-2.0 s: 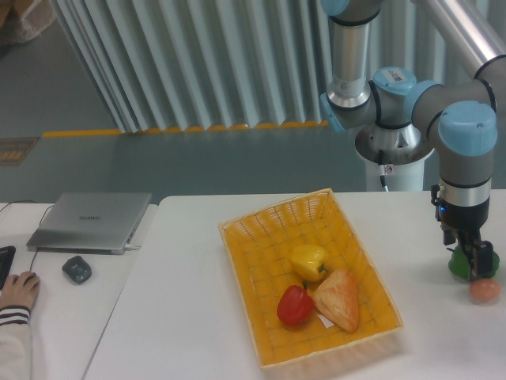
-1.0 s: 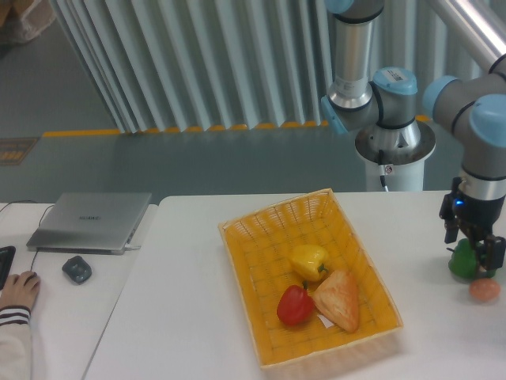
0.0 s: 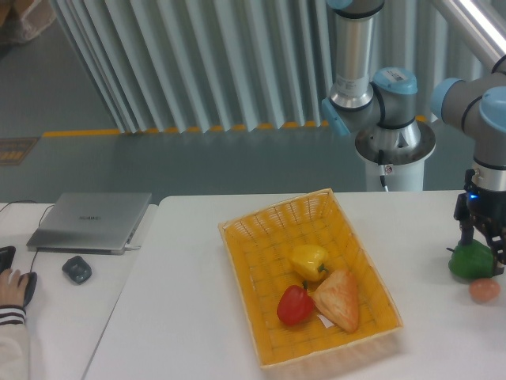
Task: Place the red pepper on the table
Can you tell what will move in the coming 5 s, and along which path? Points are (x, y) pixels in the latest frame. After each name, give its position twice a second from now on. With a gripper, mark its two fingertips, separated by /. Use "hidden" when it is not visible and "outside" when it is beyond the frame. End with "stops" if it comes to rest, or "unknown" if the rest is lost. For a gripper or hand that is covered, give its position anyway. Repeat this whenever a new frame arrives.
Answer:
gripper: (496, 272)/(466, 245) (501, 271)/(472, 243) (476, 276)/(442, 250) (410, 279)/(371, 256) (376, 281)/(337, 264) (332, 280)/(294, 266) (322, 284)/(287, 274) (316, 293)/(282, 281) (310, 297)/(277, 285) (316, 303)/(283, 291) (317, 307)/(284, 295)

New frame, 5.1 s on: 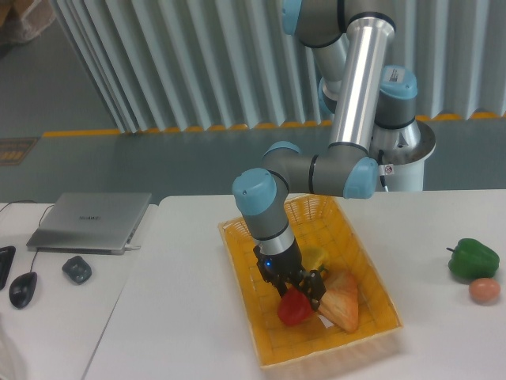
red bell pepper: (295, 306) (294, 305) (310, 287) (347, 274) (417, 277) (470, 279) hidden hidden hidden hidden hidden
gripper: (317, 307)/(284, 296) (305, 305)/(290, 299) (314, 291)/(300, 285) (350, 272)/(337, 263) (427, 277)/(412, 268) (496, 280)/(482, 269) outside outside outside outside outside

